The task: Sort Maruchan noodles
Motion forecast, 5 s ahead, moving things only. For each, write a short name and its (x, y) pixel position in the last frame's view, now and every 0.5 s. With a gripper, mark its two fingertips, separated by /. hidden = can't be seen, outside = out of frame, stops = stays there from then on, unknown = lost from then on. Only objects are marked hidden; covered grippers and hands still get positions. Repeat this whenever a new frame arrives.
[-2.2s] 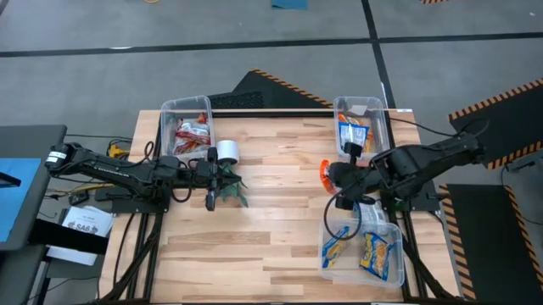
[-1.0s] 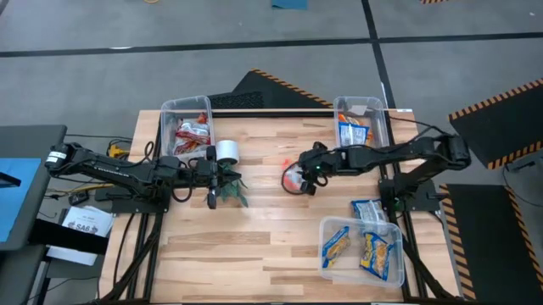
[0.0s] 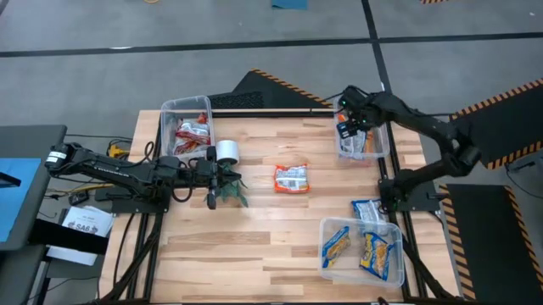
blue noodle packet: (352, 141) (356, 138) (360, 136) (361, 141) (353, 179) (354, 225) (353, 249) (350, 253) stops
robot's right gripper: (353, 129)/(365, 124) (348, 137)/(359, 131) (356, 134)/(356, 134) (368, 115)/(368, 115) (354, 158)/(354, 158) (357, 236)/(357, 236) (357, 229)/(358, 225) (351, 193)/(359, 182) (365, 201)/(376, 195) (365, 212)/(376, 206) (365, 216)/(375, 209)

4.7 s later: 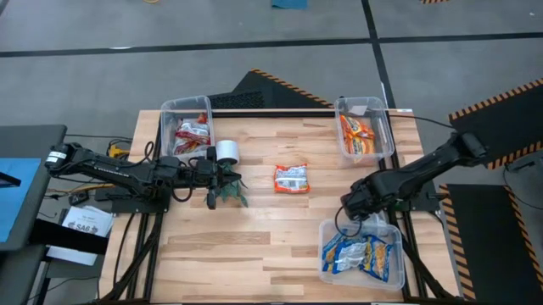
blue noodle packet: (369, 216) (367, 215) (357, 207) (347, 209) (352, 239) (350, 262) stops
robot's left gripper: (241, 176)/(241, 176) (241, 176)/(241, 176) (241, 176)/(241, 176) (241, 176)/(241, 176) (241, 176)/(241, 176) (241, 176)/(241, 176) (239, 182)/(239, 182) (229, 181)/(229, 181) (230, 180)/(230, 180) stops
robot's right gripper: (365, 215)/(376, 208) (368, 214)/(372, 210) (358, 198)/(358, 198) (344, 205)/(344, 205) (366, 241)/(366, 240) (352, 238)/(354, 234) (299, 189)/(300, 185) (286, 188)/(287, 181) (287, 182)/(288, 169) (285, 184)/(286, 171) (288, 175)/(288, 174)

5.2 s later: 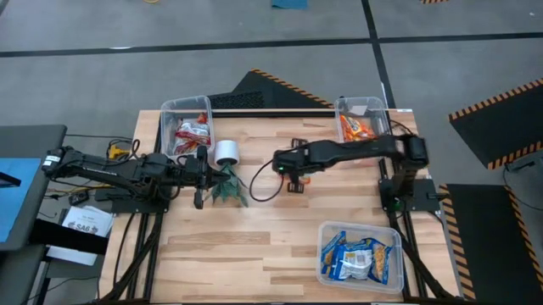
orange noodle packet: (294, 171) (335, 139) (357, 125) (356, 131) (352, 135) stops
robot's left gripper: (231, 177)/(231, 177) (231, 177)/(231, 177) (231, 175)/(231, 175) (231, 173)/(231, 173) (228, 173)/(228, 173) (214, 173)/(214, 173) (213, 177)/(213, 177) (213, 177)/(213, 177) (213, 176)/(213, 176) (213, 177)/(213, 177) (214, 181)/(214, 181)
robot's right gripper: (290, 169)/(290, 168) (338, 121)/(338, 121) (368, 120)/(370, 119) (361, 124)/(369, 119) (348, 135)/(355, 128) (346, 139)/(346, 138) (348, 144)/(348, 143) (331, 180)/(331, 180) (337, 175)/(337, 174) (339, 179)/(339, 179) (336, 182)/(336, 181)

